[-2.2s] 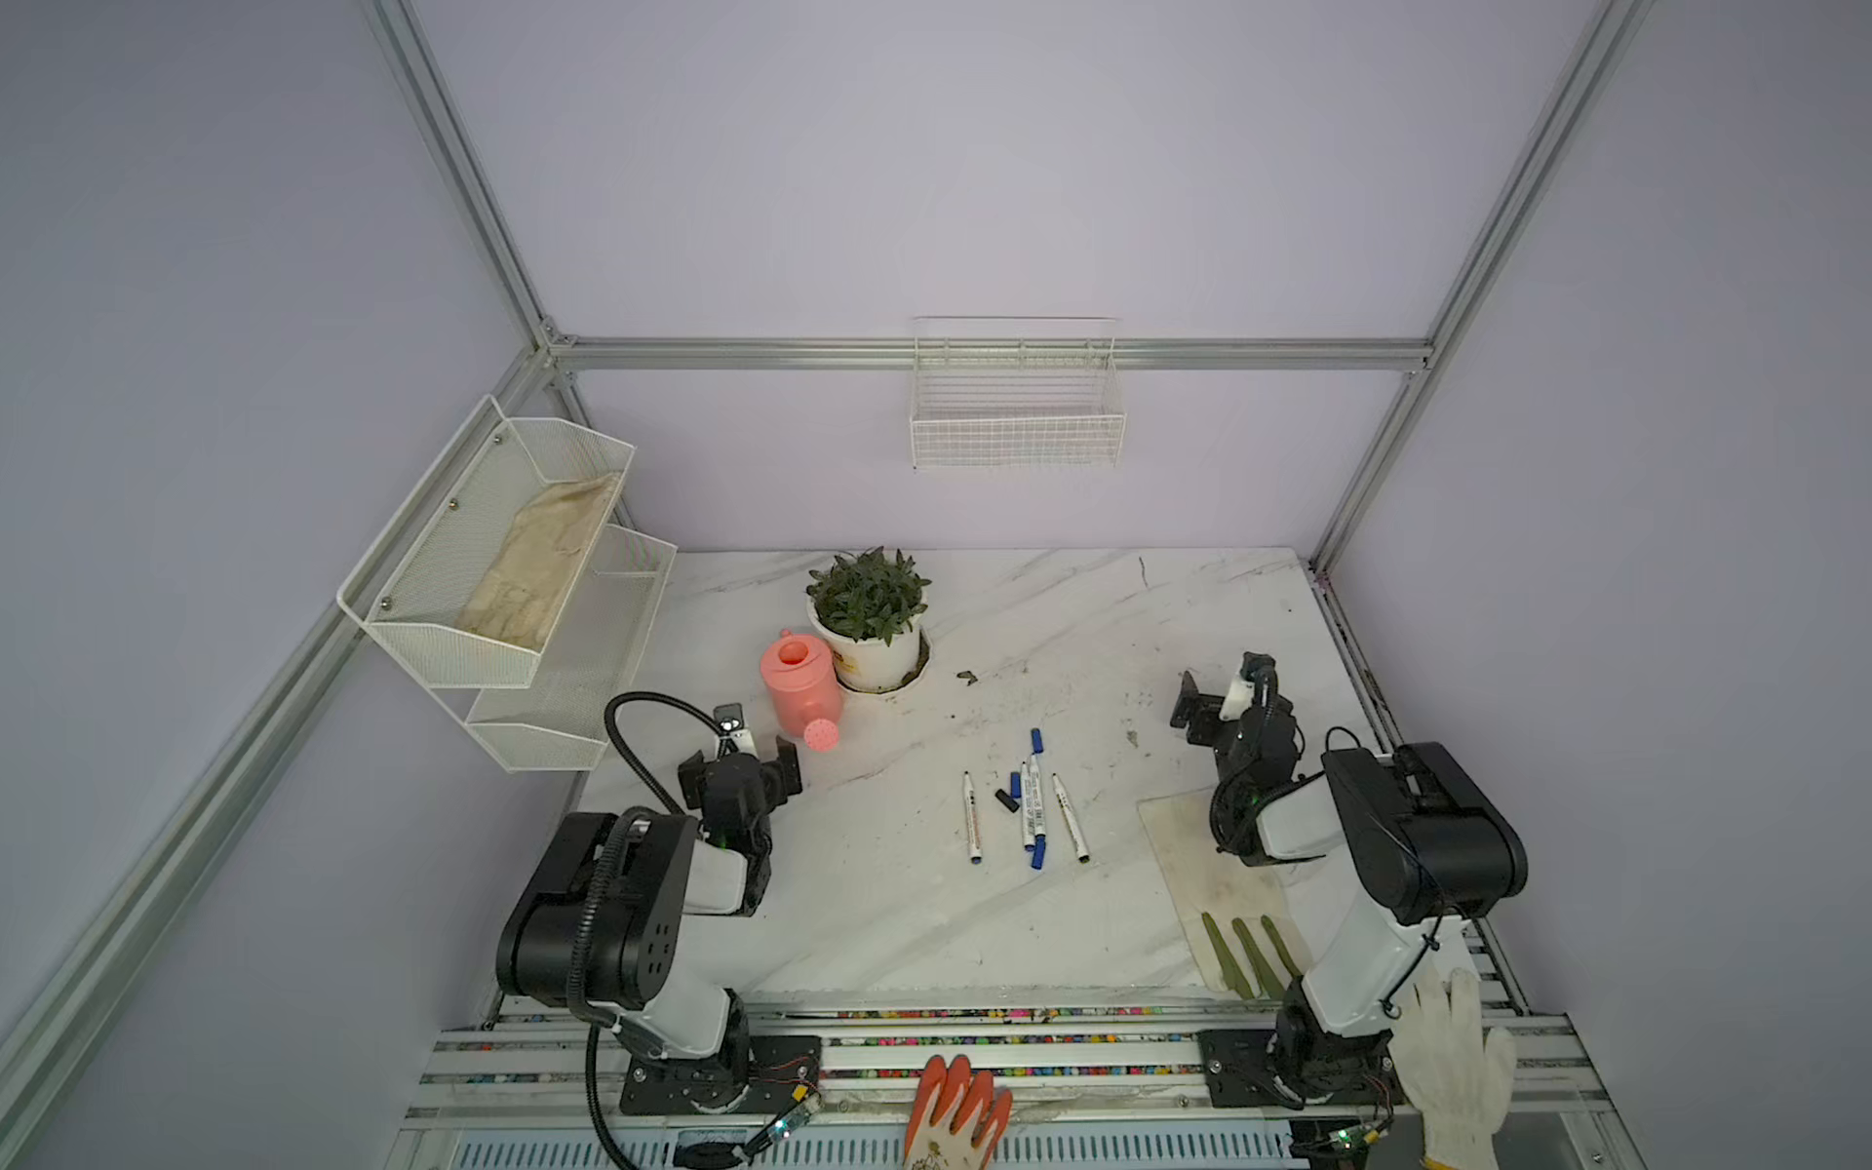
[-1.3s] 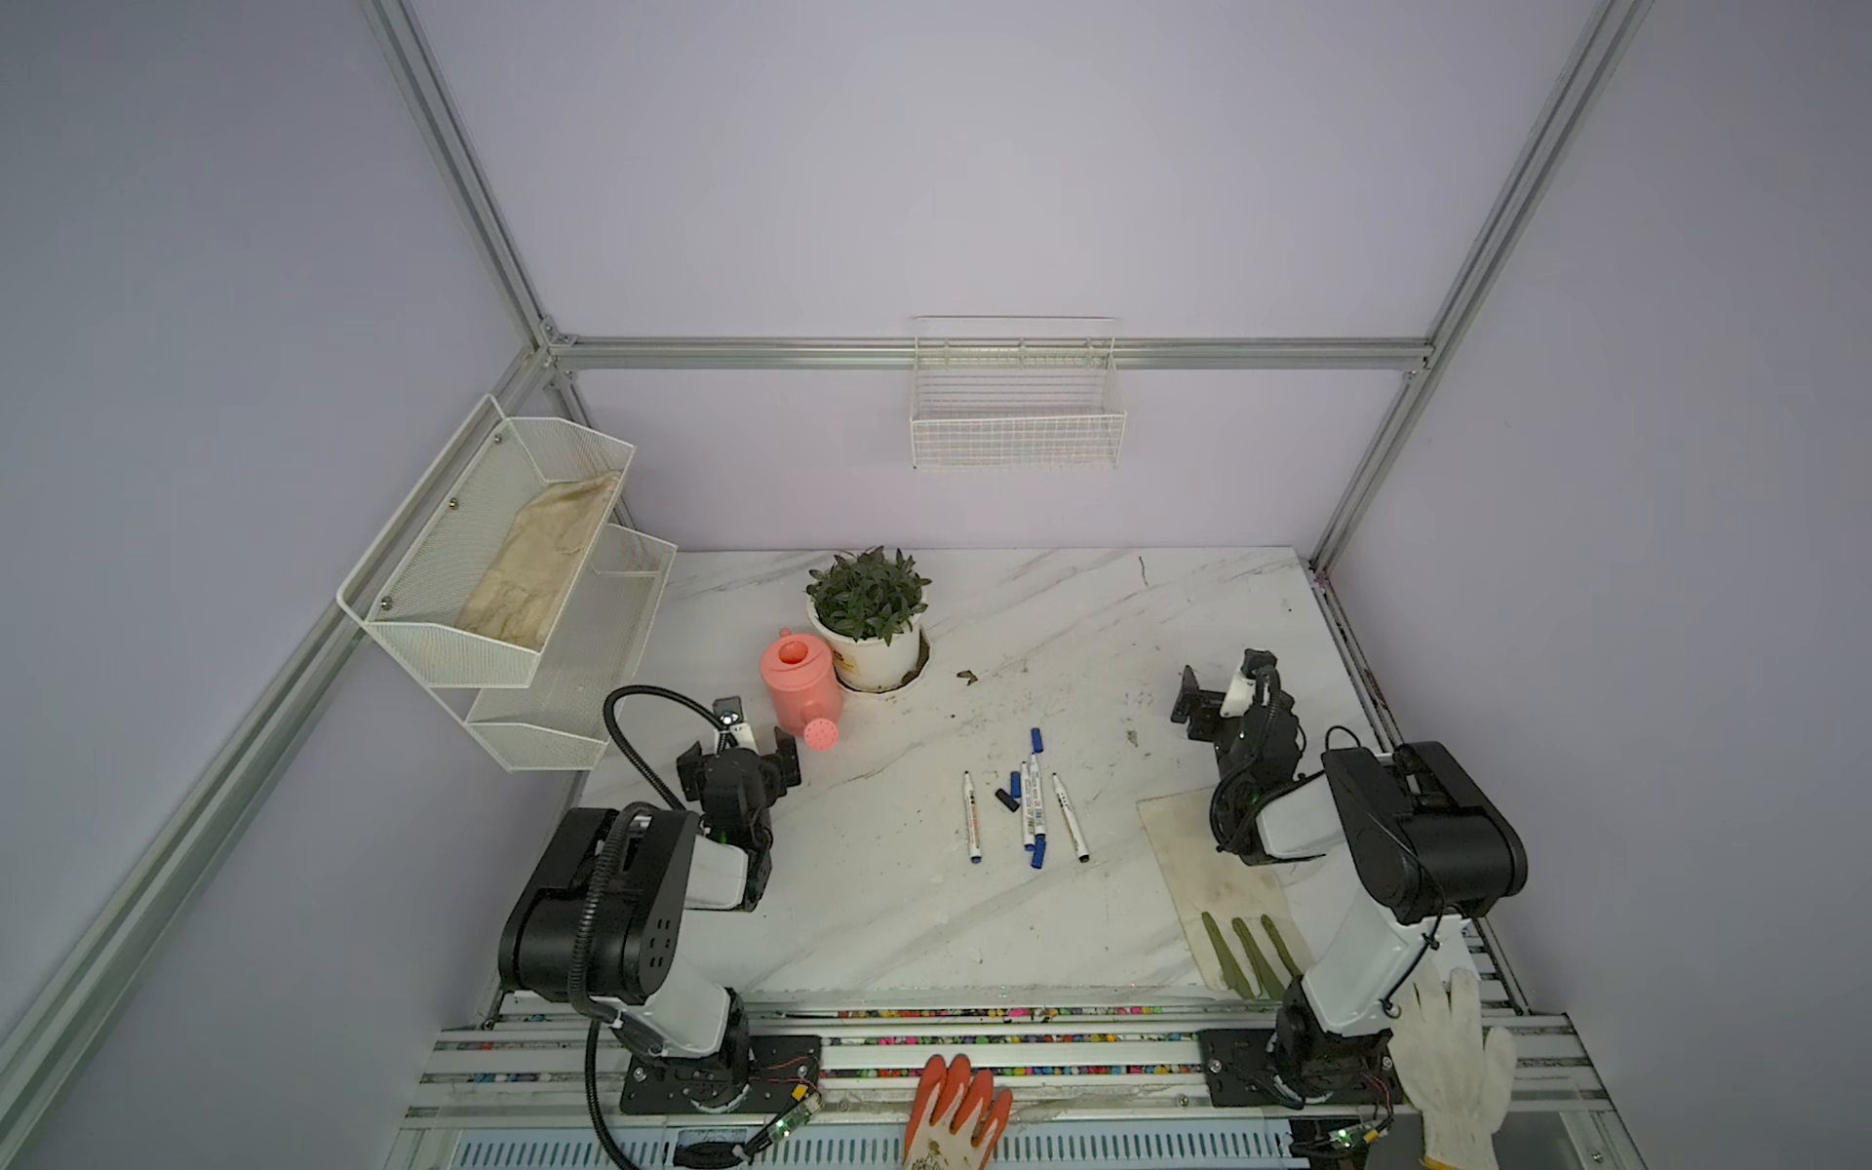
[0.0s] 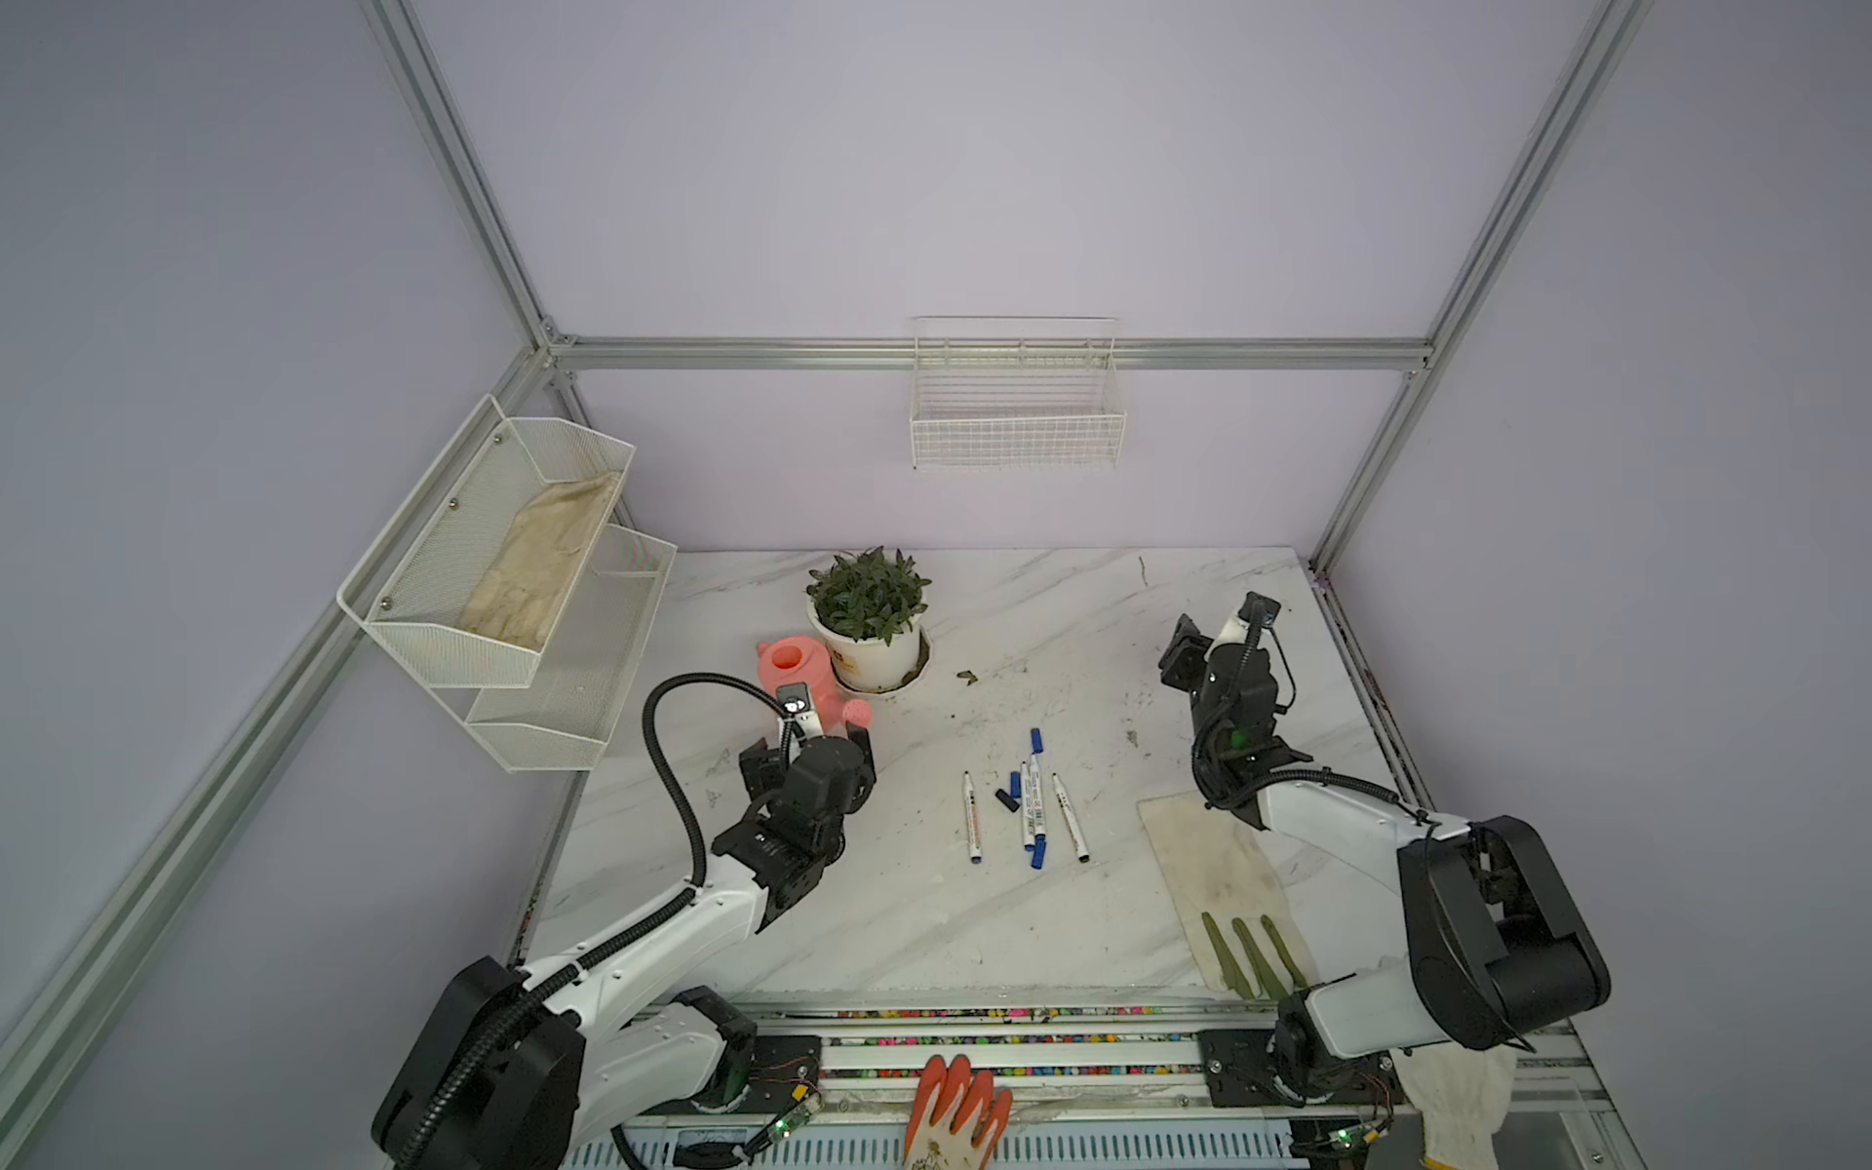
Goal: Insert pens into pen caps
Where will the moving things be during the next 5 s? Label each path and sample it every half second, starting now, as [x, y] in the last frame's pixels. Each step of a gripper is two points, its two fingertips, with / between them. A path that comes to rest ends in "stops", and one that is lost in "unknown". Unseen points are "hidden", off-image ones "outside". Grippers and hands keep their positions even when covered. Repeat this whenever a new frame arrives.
white marker pen: [971, 816] [971, 816] hidden hidden hidden [983, 682] [989, 682] [996, 682] [1004, 680] [1010, 675] [994, 670]
robot's left gripper: [771, 741]/[847, 728] [918, 774]/[986, 801] [947, 809]/[989, 832] [956, 828]/[969, 835] [960, 786]/[964, 787] [983, 699]/[987, 699] [1003, 702]/[1006, 702] [987, 691]/[1021, 698] [1007, 705]/[1029, 711] [1021, 698]/[1032, 702] [1014, 692]/[1018, 693]
robot's right gripper: [1187, 616]/[1229, 632] [1190, 619]/[1234, 635] [1188, 619]/[1232, 635] [1185, 620]/[1229, 636] [1115, 614]/[1159, 620] [995, 640]/[1025, 633] [986, 659]/[994, 656] [983, 658]/[987, 656] [990, 653]/[994, 651] [994, 648]/[999, 647] [998, 639]/[1013, 637]

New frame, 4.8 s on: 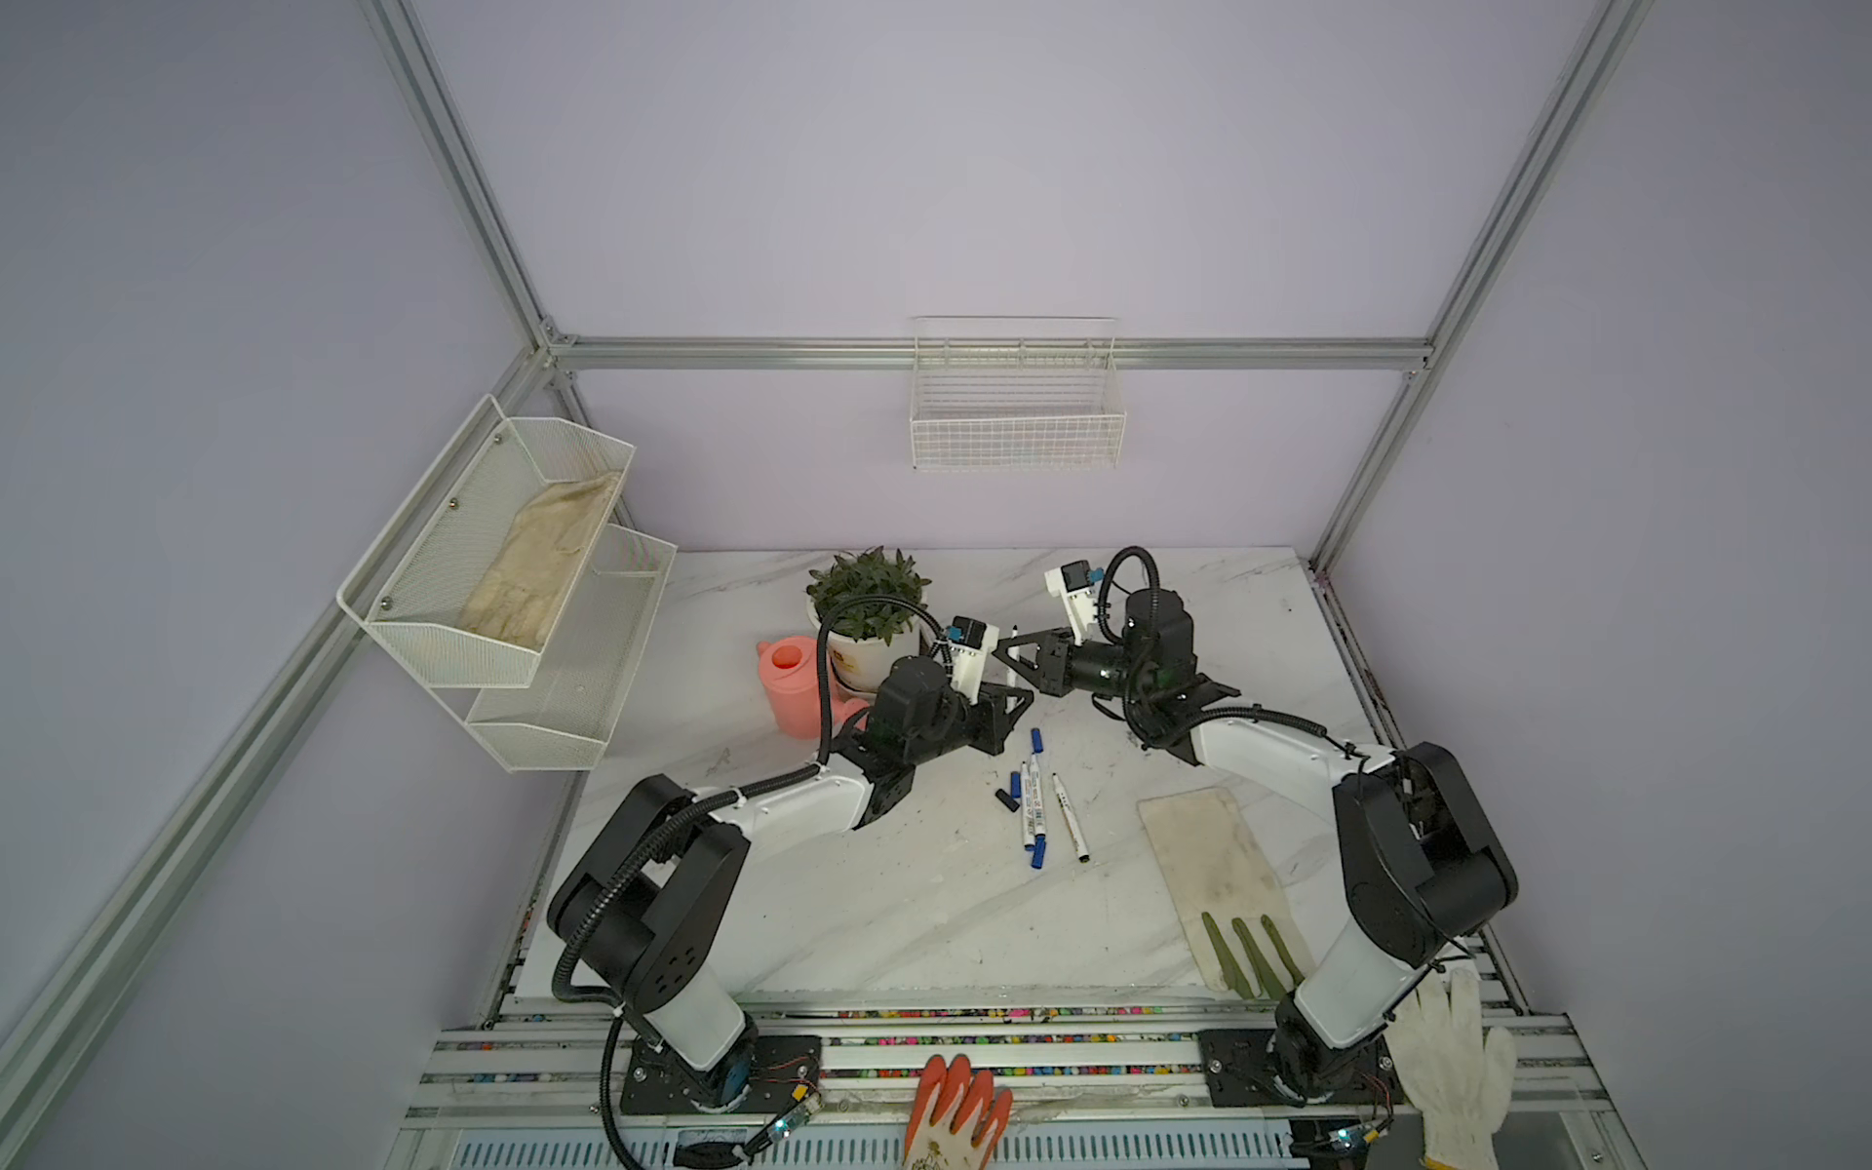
white marker pen: [1012, 673] [968, 667] [959, 696] [963, 700] [971, 705] [986, 711] [1009, 708] [1012, 699] stops
blue pen cap: [1035, 740] [1035, 740] [1035, 740] hidden hidden hidden [1009, 643] stops
robot's left gripper: [1026, 696]/[1031, 698] [980, 693]/[986, 693] [963, 719]/[969, 720] [965, 722]/[971, 723] [968, 724]/[974, 726] [991, 736]/[997, 738] [1018, 732]/[1022, 734] [1020, 728]/[1025, 730] stops
robot's right gripper: [996, 646]/[1000, 644] [1020, 624]/[1048, 625] [1011, 699]/[1046, 696] [1023, 720]/[1051, 716] [1027, 729]/[1038, 727] [1027, 655]/[1036, 655] [1002, 626]/[1008, 626] stops

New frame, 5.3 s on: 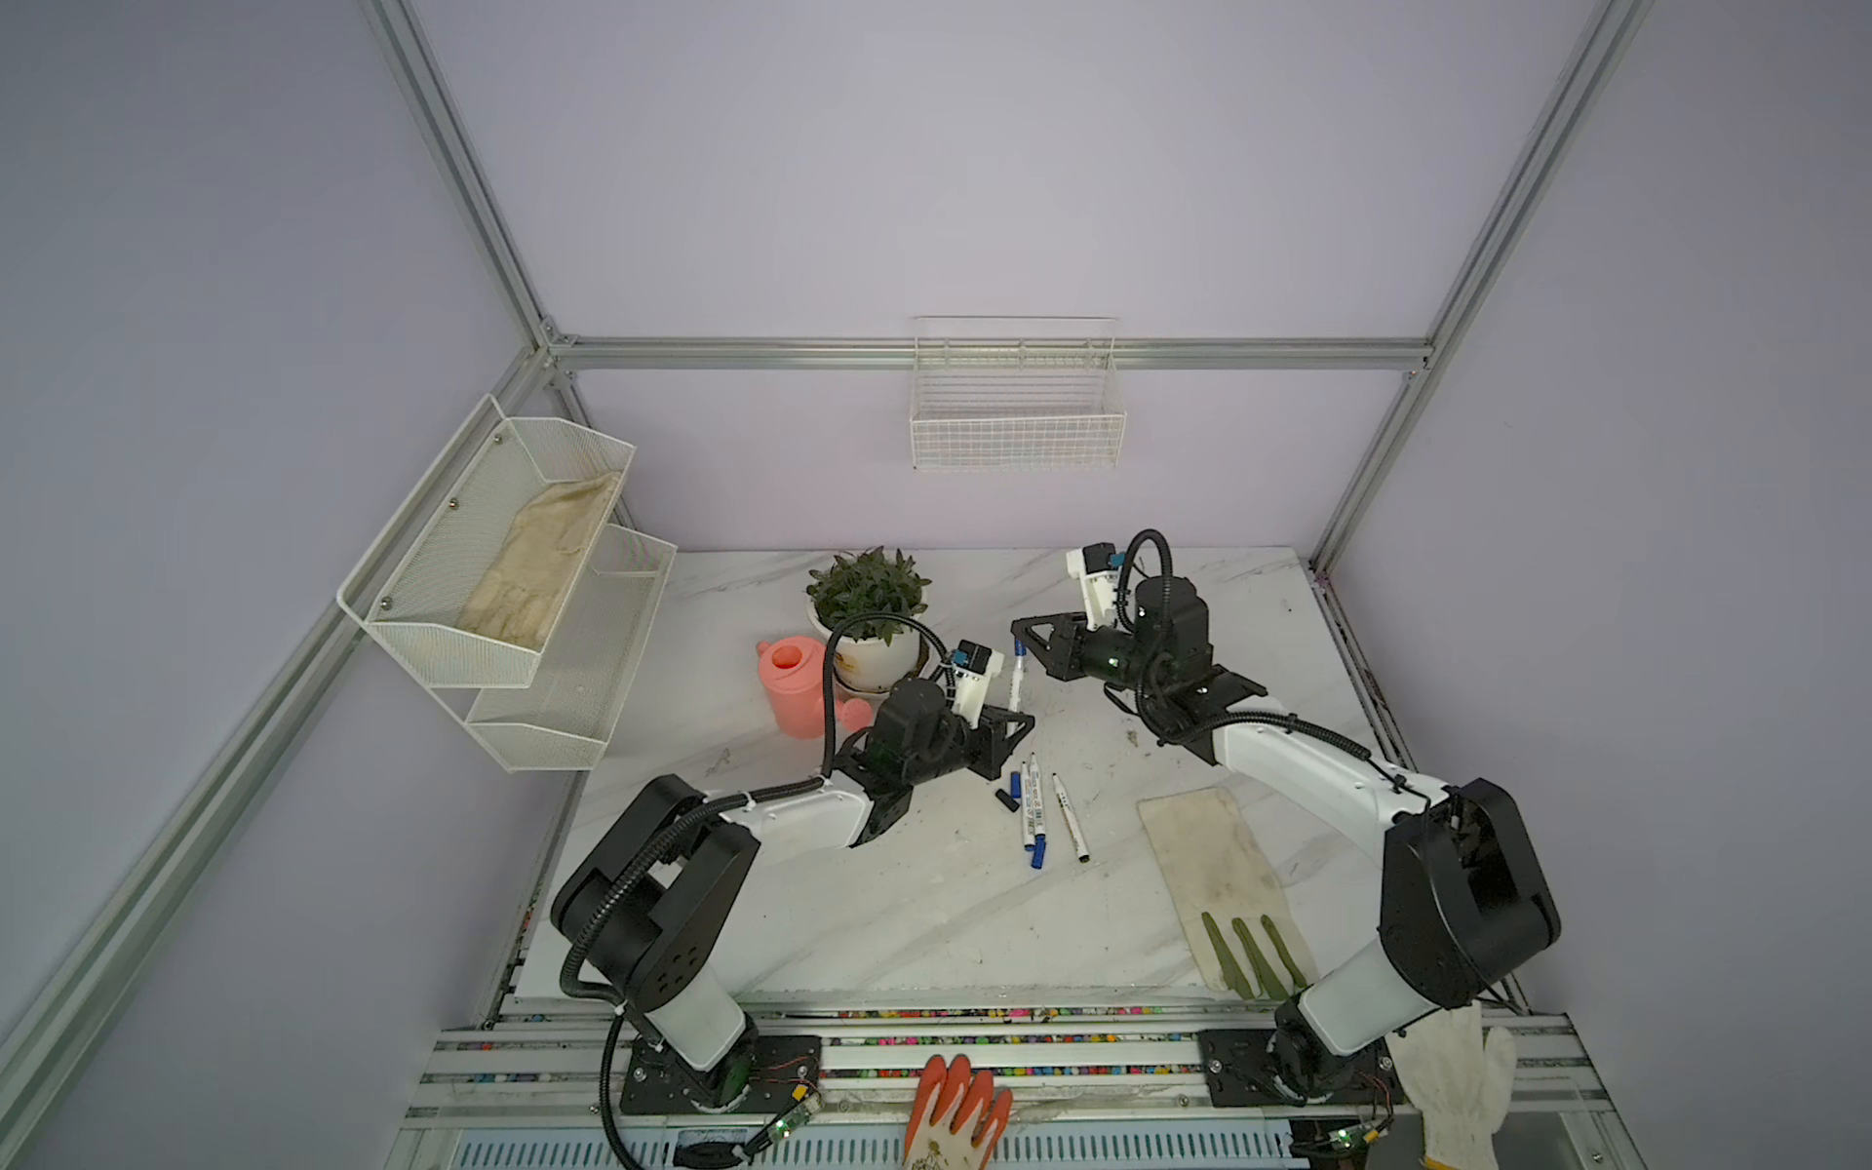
white marker pen: [1015, 690] [1018, 687] [1022, 684] [1024, 682] [1024, 682] [1023, 676] [1022, 669] [1022, 665] [1029, 669] [1041, 678] [1054, 687]
blue pen cap: [1021, 643] [1023, 642] [1025, 641] [1028, 641] [1032, 643] [1034, 638] [1037, 631] [1039, 627] [1043, 631] [1052, 639] [1059, 646]
robot's left gripper: [1026, 720]/[1031, 722] [1030, 718]/[1034, 720] [1031, 710]/[1035, 712] [1037, 704]/[1042, 706] [1033, 702]/[1037, 705] [1035, 673]/[1040, 677] [1038, 669]/[1043, 673] [1040, 670]/[1045, 674] [1038, 674]/[1043, 678] [1065, 692]/[1069, 697] [1072, 703]/[1076, 707]

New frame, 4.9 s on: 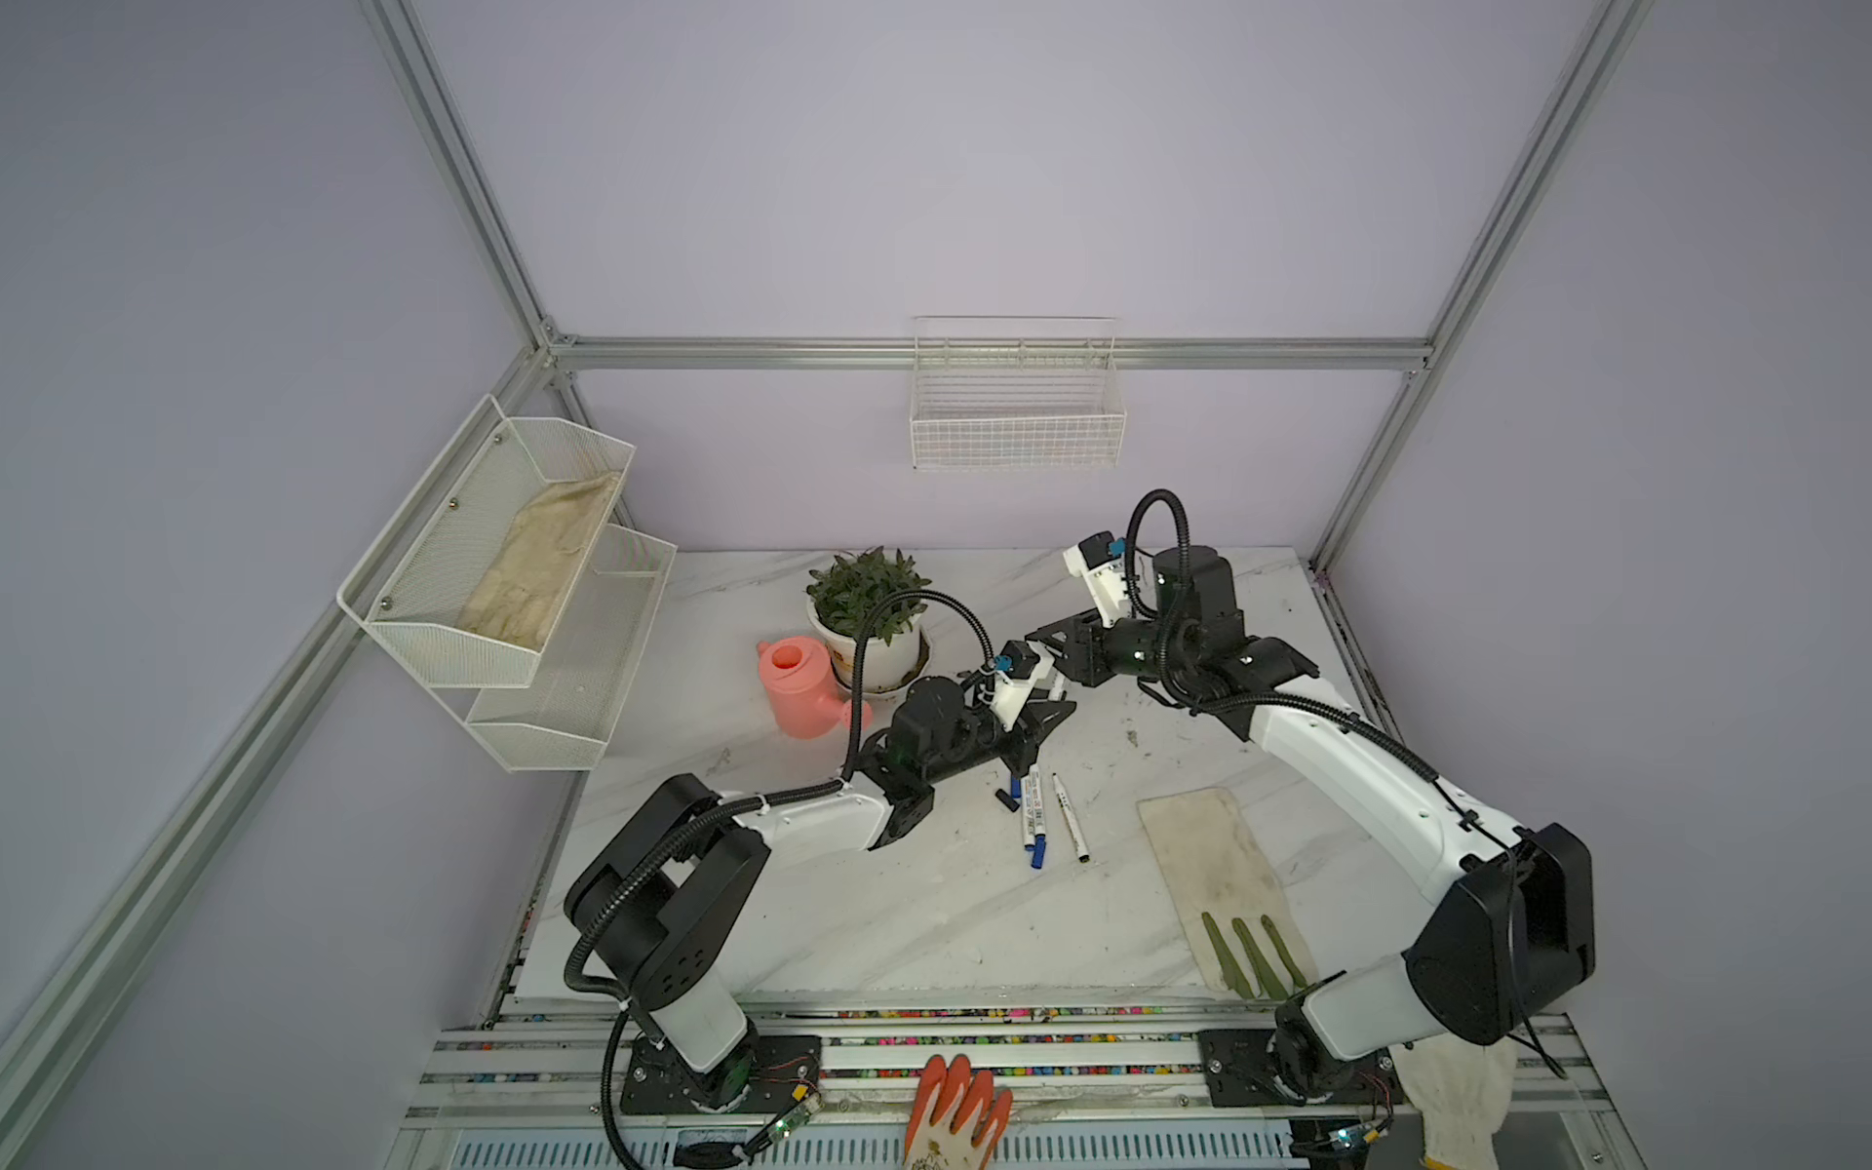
robot's left gripper: [1071, 703]/[1075, 707] [1075, 704]/[1078, 709] [1074, 705]/[1078, 710] [1058, 688]/[1063, 692] [1036, 681]/[1041, 684] [1042, 674]/[1046, 677] [1049, 672]/[1054, 676] [1053, 672]/[1057, 676] [1054, 674]/[1058, 677] [1050, 687]/[1055, 690] [1059, 718]/[1063, 721]

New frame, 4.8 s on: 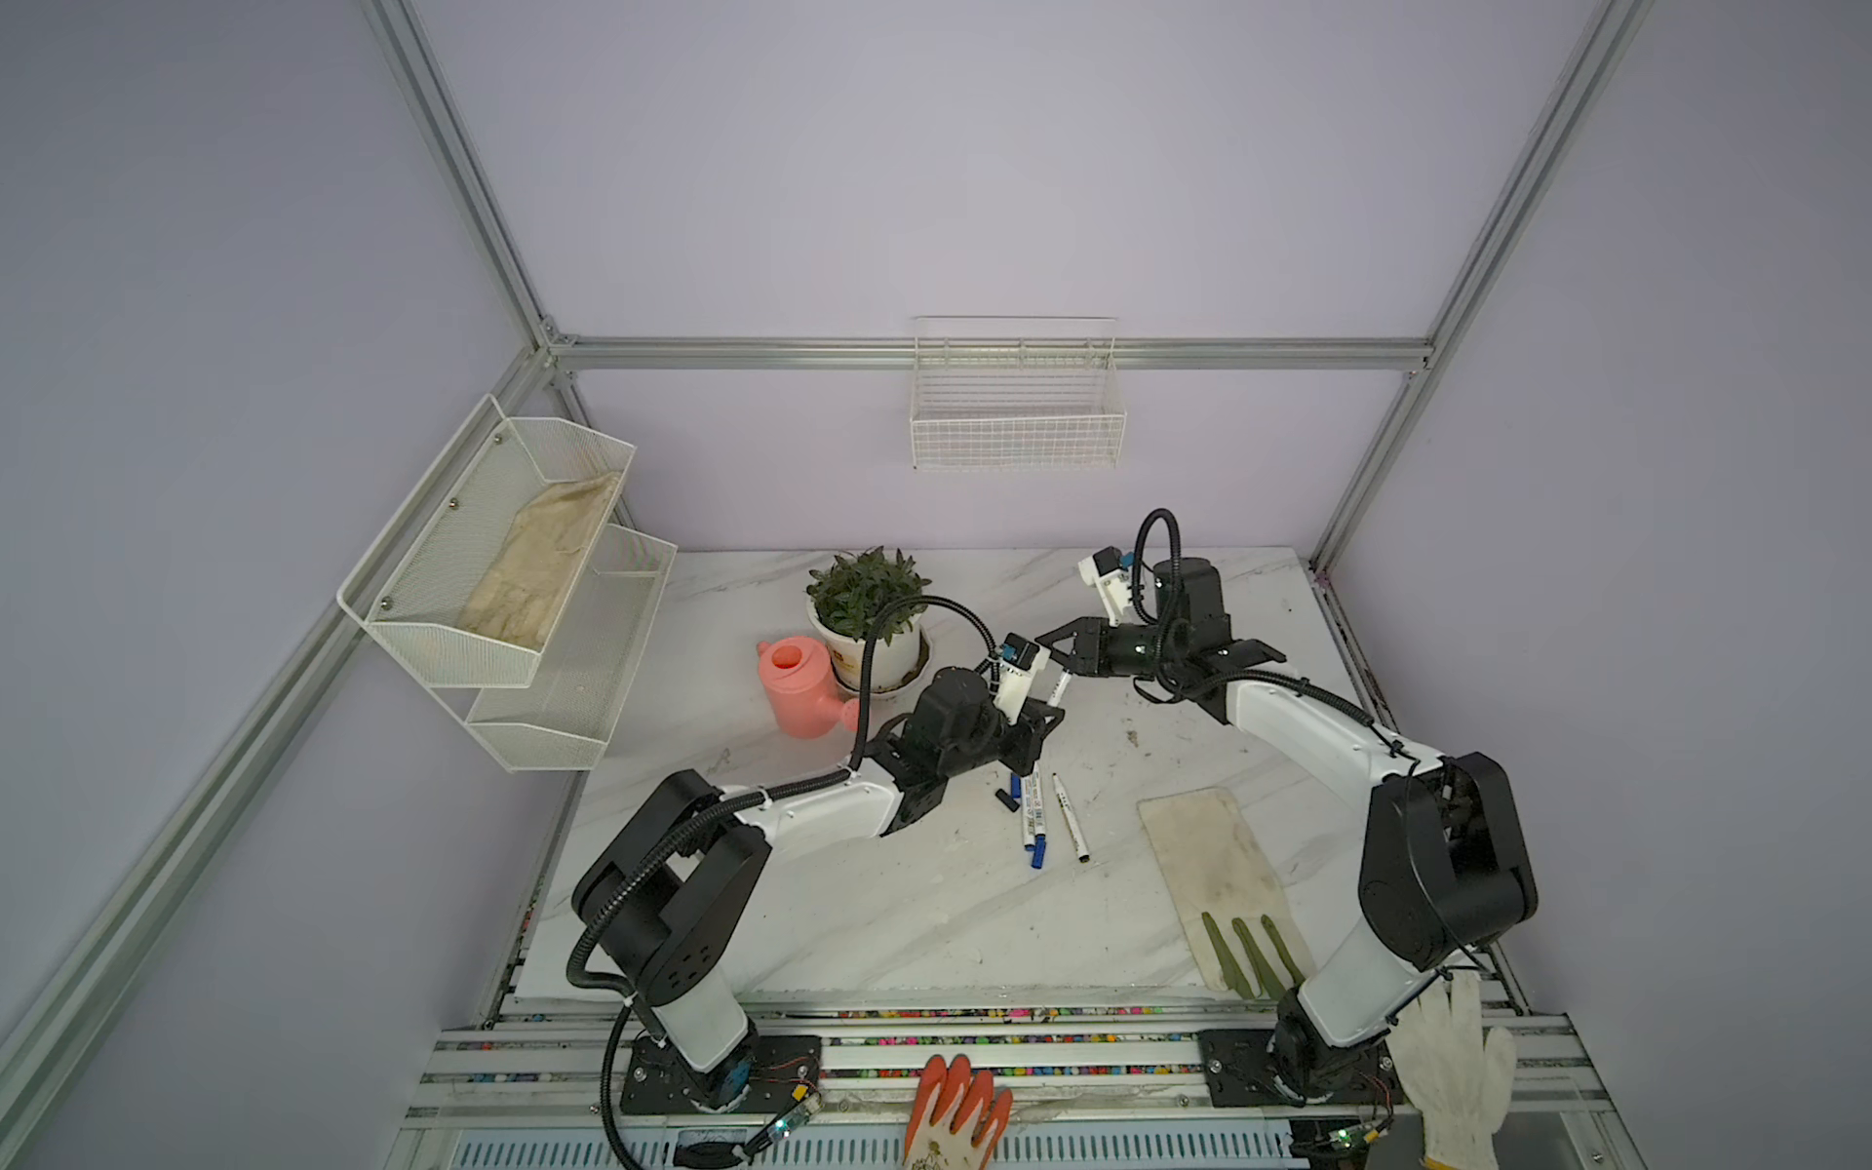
white marker pen: [1059, 690] [1059, 696] [1047, 711] [995, 715] [973, 717] [971, 717] hidden hidden hidden hidden [987, 708]
blue pen cap: [1068, 652] [1071, 661] [1059, 676] [1004, 678] hidden hidden hidden [983, 673] hidden hidden [996, 674]
robot's left gripper: [1054, 707]/[1059, 710] [1060, 716]/[1064, 719] [1048, 727]/[1053, 730] [980, 728]/[986, 729] [958, 718]/[981, 723] [961, 685]/[995, 696] [1017, 740]/[1050, 763] [958, 759]/[992, 775] [949, 732]/[982, 745] [961, 740]/[969, 743] [988, 713]/[991, 715]
robot's right gripper: [1035, 648]/[1040, 648] [1040, 650]/[1049, 652] [1052, 623]/[1079, 634] [1100, 622]/[1130, 640] [1103, 625]/[1133, 642] [1104, 629]/[1134, 647] [1105, 631]/[1135, 647] [1107, 639]/[1139, 655] [1108, 642]/[1139, 657] [1108, 642]/[1139, 657] [1061, 653]/[1091, 663]

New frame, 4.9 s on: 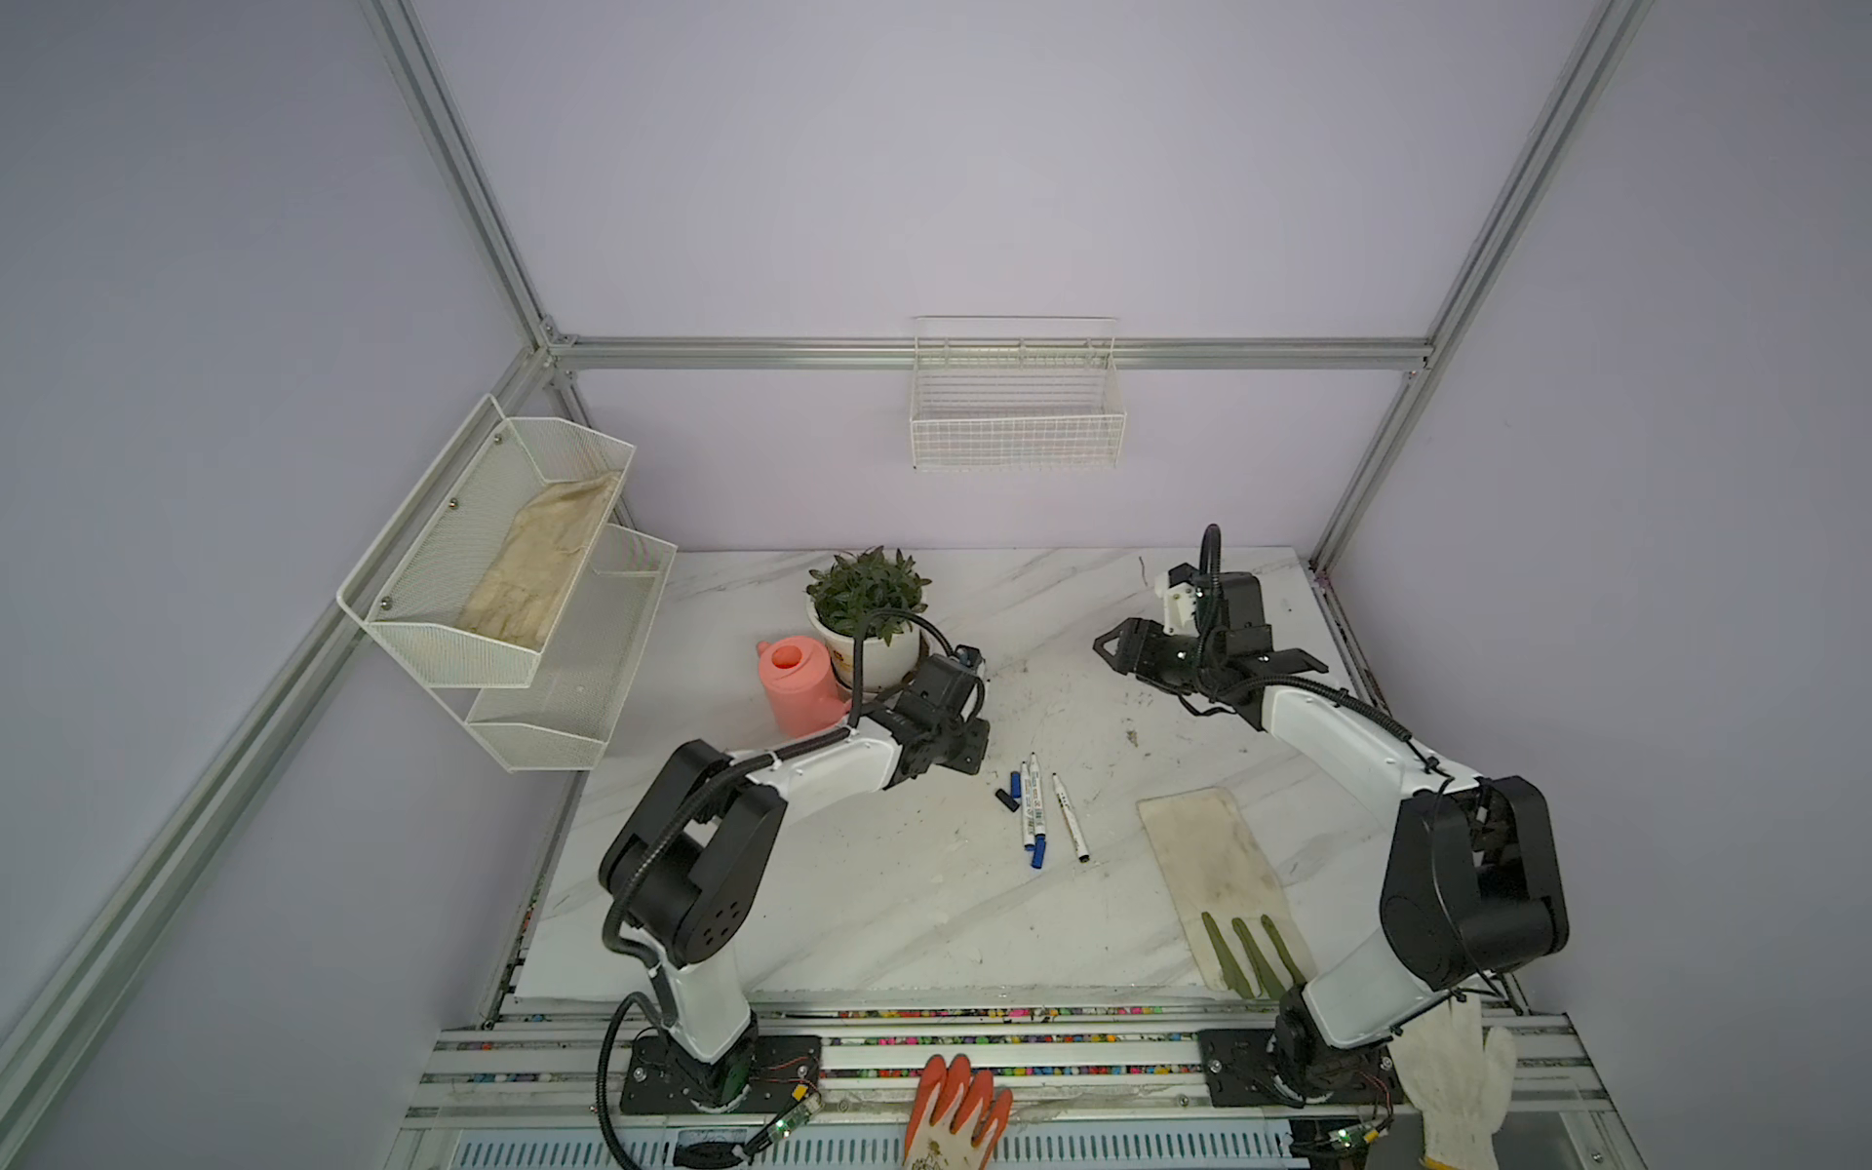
white marker pen: [980, 717] [1008, 686] [1018, 688] [1023, 687] [1024, 683] [982, 683] [932, 685] [923, 688] [924, 692] [941, 700] [974, 713]
blue pen cap: [986, 682] [1024, 653] [1032, 653] [1033, 653] [1033, 652] [1008, 661] [980, 670] [980, 670] hidden hidden hidden
robot's left gripper: [969, 738]/[972, 739] [1016, 690]/[1019, 691] [1016, 689]/[1040, 699] [1025, 700]/[1042, 706] [1038, 693]/[1045, 697] [1006, 687]/[1012, 688] [940, 719]/[947, 719] [934, 716]/[940, 716] [933, 716]/[939, 716] [950, 731]/[956, 732] [986, 749]/[991, 751]
robot's right gripper: [1094, 643]/[1124, 657] [1013, 649]/[1037, 656] [1015, 647]/[1022, 649] [1015, 649]/[1021, 651] [1014, 650]/[1020, 652] [1003, 648]/[1025, 654] [987, 633]/[1017, 640] [961, 654]/[991, 654] [966, 666]/[985, 662] [984, 667]/[992, 666] [1000, 608]/[1006, 608]

